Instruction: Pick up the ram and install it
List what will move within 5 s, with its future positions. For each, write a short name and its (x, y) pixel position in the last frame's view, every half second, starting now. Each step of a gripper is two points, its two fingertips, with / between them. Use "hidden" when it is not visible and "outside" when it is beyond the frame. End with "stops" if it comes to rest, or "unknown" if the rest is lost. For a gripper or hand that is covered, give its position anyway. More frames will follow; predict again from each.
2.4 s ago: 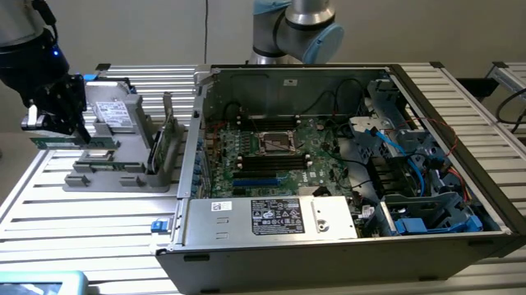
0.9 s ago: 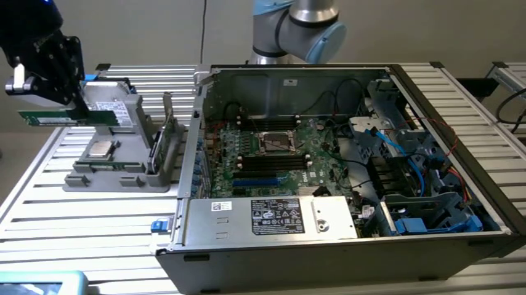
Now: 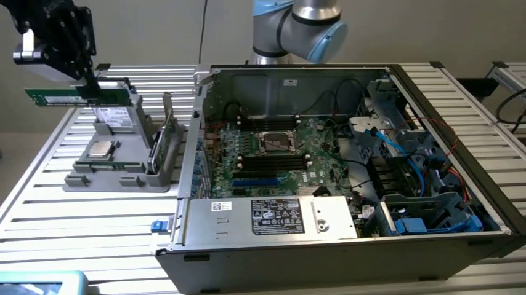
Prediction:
green RAM stick: (78, 98) (93, 96) (107, 95) (122, 94) (136, 93) (155, 92) (172, 92) (189, 92) (206, 92) (224, 94) (240, 99)
gripper: (95, 95)/(94, 97) (110, 92)/(109, 94) (122, 92)/(121, 94) (137, 92)/(136, 93) (154, 91)/(153, 93) (171, 91)/(170, 93) (188, 91)/(187, 92) (204, 90)/(204, 92) (222, 91)/(222, 93) (238, 94)/(238, 96) (255, 98)/(255, 100)

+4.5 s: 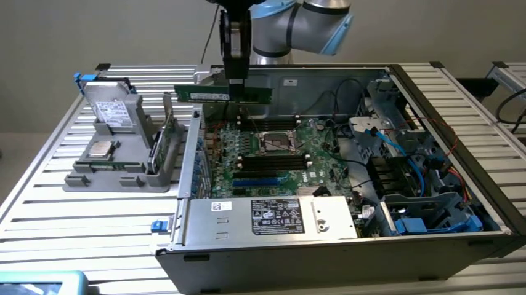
green RAM stick: (224, 94) (240, 99) (256, 102) (269, 101) (277, 100) (278, 98) (279, 95) (280, 94) (280, 97) (279, 100) (279, 104)
gripper: (238, 94)/(238, 96) (255, 98)/(255, 100) (270, 102)/(270, 103) (284, 101)/(284, 103) (291, 96)/(292, 98) (293, 92)/(294, 94) (292, 93)/(293, 94) (291, 91)/(291, 92) (290, 93)/(290, 94) (289, 97)/(290, 99) (289, 102)/(289, 103)

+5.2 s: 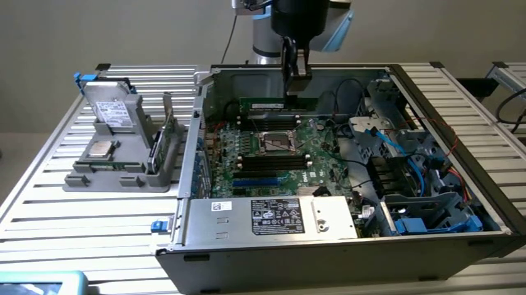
green RAM stick: (279, 105) (278, 108) (278, 111) (277, 115) (277, 118) (277, 122) (277, 125) (277, 129) (277, 132) (277, 135) (277, 138)
gripper: (289, 103)/(289, 104) (289, 106)/(289, 107) (289, 110)/(289, 111) (288, 113)/(288, 115) (288, 116)/(288, 117) (287, 119)/(287, 120) (286, 123)/(286, 124) (286, 127)/(286, 128) (286, 130)/(287, 131) (286, 133)/(287, 134) (286, 136)/(287, 137)

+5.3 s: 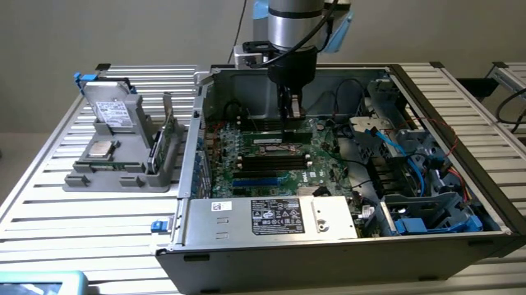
green RAM stick: (277, 139) (277, 142) (277, 145) (277, 148) (276, 150) (276, 152) stops
gripper: (287, 138)/(287, 139) (287, 140)/(287, 141) (287, 143)/(287, 144) (286, 146)/(287, 147) (286, 149)/(286, 150) (286, 151)/(286, 152) stops

